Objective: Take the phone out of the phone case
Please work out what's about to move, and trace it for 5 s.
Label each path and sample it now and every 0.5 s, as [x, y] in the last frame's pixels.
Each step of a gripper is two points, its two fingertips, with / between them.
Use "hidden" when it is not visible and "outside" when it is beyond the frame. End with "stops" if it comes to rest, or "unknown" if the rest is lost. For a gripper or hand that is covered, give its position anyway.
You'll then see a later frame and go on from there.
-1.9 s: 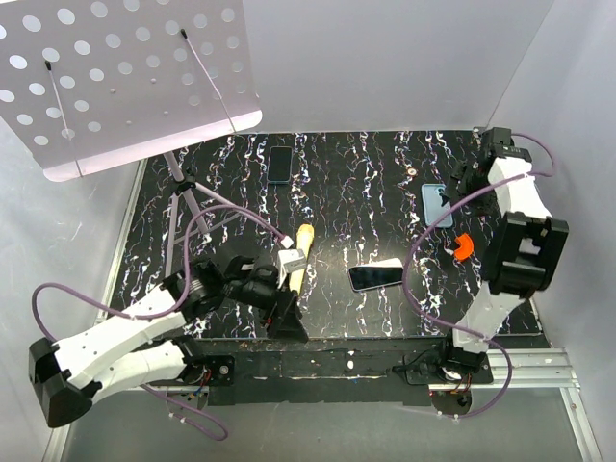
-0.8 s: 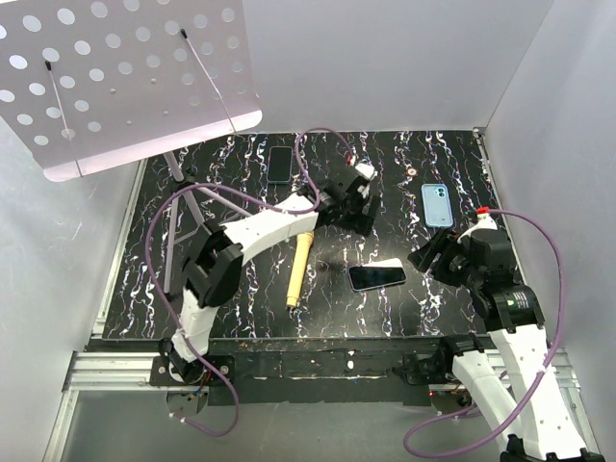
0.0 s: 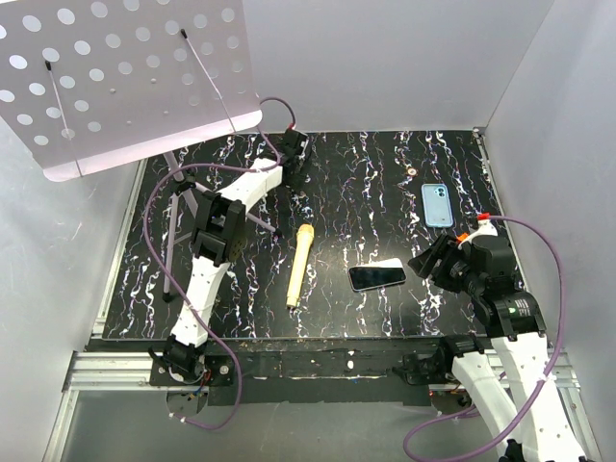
black-screen smartphone: [280, 165] [280, 165] [280, 165] [298, 181] [314, 189] [319, 191] [330, 186] [343, 216] [341, 240] [338, 262] [343, 269]
clear phone case with white ring: [280, 165] [280, 165] [280, 165] [298, 181] [314, 189] [319, 191] [330, 186] [343, 216] [341, 240] [338, 262] [343, 269]
robot's left gripper: [264, 174]/[290, 184] [265, 171]/[291, 175] [275, 169]/[292, 171] [292, 190]/[311, 194] [305, 185]/[324, 193] [309, 187]/[326, 195] [319, 179]/[337, 185] [335, 212]/[352, 223] [337, 238]/[347, 260] [333, 258]/[340, 281] [332, 250]/[347, 279]
robot's right gripper: [411, 261]/[431, 270] [408, 260]/[427, 269] [405, 259]/[424, 268] [407, 259]/[425, 268] [408, 265]/[426, 273] [408, 266]/[426, 276] [407, 266]/[424, 276] [393, 255]/[414, 269] [374, 243]/[388, 254] [353, 265]/[358, 271] [358, 268]/[358, 269]

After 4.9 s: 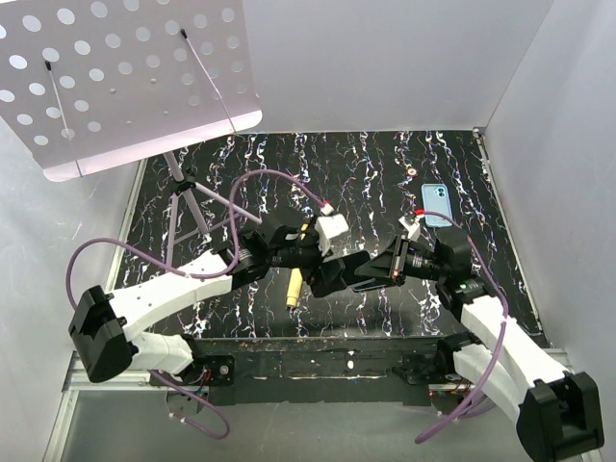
black-screen smartphone: [341, 272] [357, 248] [365, 235] [369, 233] [368, 244] [353, 267] [349, 280] [344, 292] [341, 293] [350, 264] [356, 247]
clear phone case with white ring: [341, 272] [357, 248] [365, 235] [369, 233] [368, 244] [353, 267] [349, 280] [344, 292] [341, 293] [350, 264] [356, 247]
robot's left gripper: [333, 254]/[346, 284] [290, 215]/[320, 223] [336, 246]/[346, 243] [353, 237]/[356, 236] [347, 241]/[347, 241] [337, 258]/[337, 259] [338, 270]/[338, 270] [333, 280]/[333, 280] [331, 277]/[331, 282] [301, 243]/[312, 248] [325, 252]/[328, 254]
robot's right gripper: [357, 269]/[358, 271] [373, 248]/[373, 249] [383, 242]/[382, 243] [385, 244]/[384, 245] [378, 251]/[389, 256] [371, 285]/[376, 279] [363, 286]/[364, 281] [340, 285]/[340, 283] [334, 289]/[335, 287] [360, 244]/[360, 246] [361, 238]/[360, 239]

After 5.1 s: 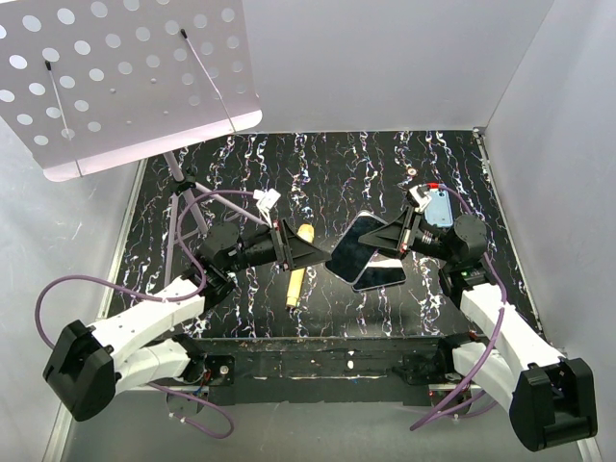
black-screen smartphone: [356, 247] [359, 243] [364, 240] [366, 239] [366, 235] [364, 237] [368, 243] [360, 234] [360, 232] [363, 229] [365, 222]
clear phone case with white ring: [356, 247] [359, 243] [364, 240] [366, 239] [366, 235] [364, 237] [368, 243] [360, 234] [360, 232] [363, 229] [365, 222]
robot's left gripper: [328, 255]/[330, 256] [331, 262]/[331, 262] [339, 265]/[339, 265] [340, 272]/[339, 273] [344, 271]/[343, 272] [344, 246]/[344, 246] [331, 254]/[336, 264] [338, 255]/[335, 266] [340, 262]/[339, 267] [341, 262]/[341, 264] [344, 260]/[344, 260]
robot's right gripper: [361, 237]/[360, 239] [362, 233]/[361, 234] [367, 230]/[366, 231] [364, 228]/[362, 229] [362, 221]/[359, 223] [363, 204]/[360, 206] [363, 221]/[361, 222] [354, 215]/[353, 216] [355, 211]/[354, 213] [358, 209]/[356, 210] [357, 201]/[356, 202]

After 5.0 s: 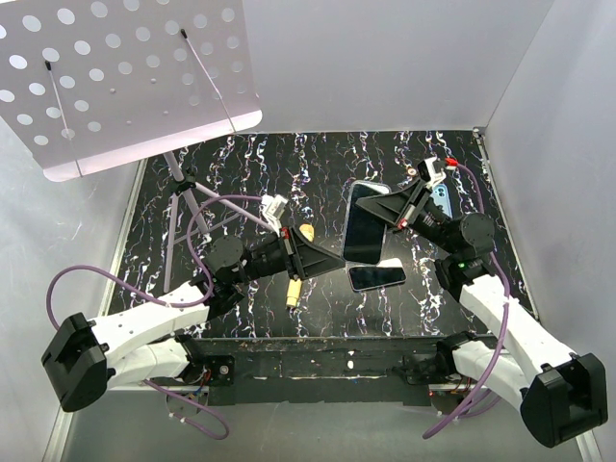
black-screen smartphone: [366, 222] [360, 222] [354, 225] [352, 230] [357, 231] [373, 245] stops
clear phone case with white ring: [366, 222] [360, 222] [354, 225] [352, 230] [357, 232] [373, 245] stops
robot's left gripper: [343, 259]/[344, 260] [343, 253]/[344, 254] [348, 246]/[348, 246] [338, 243]/[339, 244] [332, 244]/[342, 251] [321, 276]/[324, 292] [349, 292]/[348, 295] [348, 281]/[348, 282] [351, 279]/[351, 279] [358, 271]/[360, 269] [367, 267]/[368, 267]
robot's right gripper: [358, 201]/[357, 202] [355, 197]/[353, 198] [347, 201]/[346, 203] [345, 202]/[343, 204] [353, 208]/[352, 210] [368, 221]/[368, 222] [368, 219]/[368, 221] [368, 220]/[368, 221] [368, 219]/[368, 220] [365, 221]/[365, 223] [364, 223]/[364, 224]

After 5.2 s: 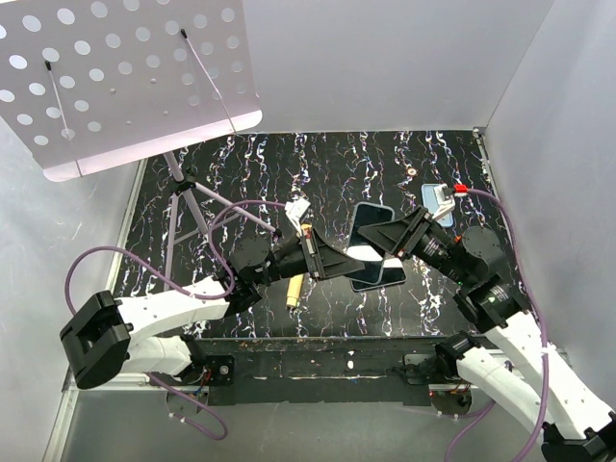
black-screen smartphone: [370, 244] [355, 234] [346, 230] [338, 235] [317, 253] [289, 273] [280, 280] [277, 282] [275, 283] [283, 279] [302, 272]
clear phone case with white ring: [370, 244] [355, 234] [346, 230] [362, 223] [407, 208] [455, 195] [436, 194] [434, 195] [437, 199] hidden hidden
robot's left gripper: [362, 263]/[362, 263] [342, 251]/[342, 251] [340, 253]/[340, 253] [340, 253]/[340, 253] [308, 275]/[309, 275] [280, 293]/[280, 294] [270, 299]/[270, 300] [267, 299]/[268, 300] [265, 301]/[265, 301] [266, 299]/[267, 299] [289, 291]/[290, 292]
robot's right gripper: [362, 229]/[366, 232] [368, 253]/[378, 250] [358, 251]/[361, 249] [352, 245]/[352, 245] [418, 221]/[419, 221] [463, 201]/[464, 201] [444, 200]/[445, 200] [443, 201]/[443, 201] [443, 203]/[448, 204] [441, 186]/[470, 192] [390, 238]/[417, 247]

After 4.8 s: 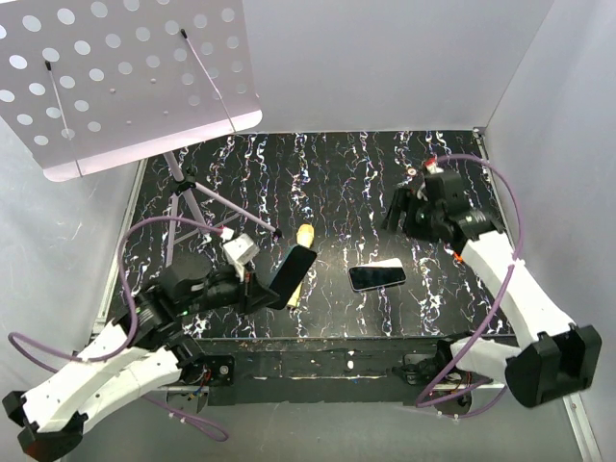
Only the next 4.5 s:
black-screen smartphone: [290, 276] [326, 263] [348, 248] [363, 245] [368, 249] stops
robot's left gripper: [279, 294]/[280, 295] [312, 278]/[313, 278] [335, 252]/[335, 253] [350, 249]/[350, 250] [354, 253]/[354, 254] [354, 252]/[356, 255] [353, 245]/[361, 253] [346, 221]/[359, 236] [310, 219]/[332, 249] [193, 215]/[222, 233]
robot's right gripper: [383, 227]/[411, 234] [430, 227]/[463, 237] [443, 245]/[477, 254] [443, 249]/[476, 258] [434, 252]/[465, 260] [428, 253]/[458, 261] [429, 252]/[459, 262] [437, 254]/[469, 268] [428, 255]/[460, 266] [426, 256]/[456, 262]

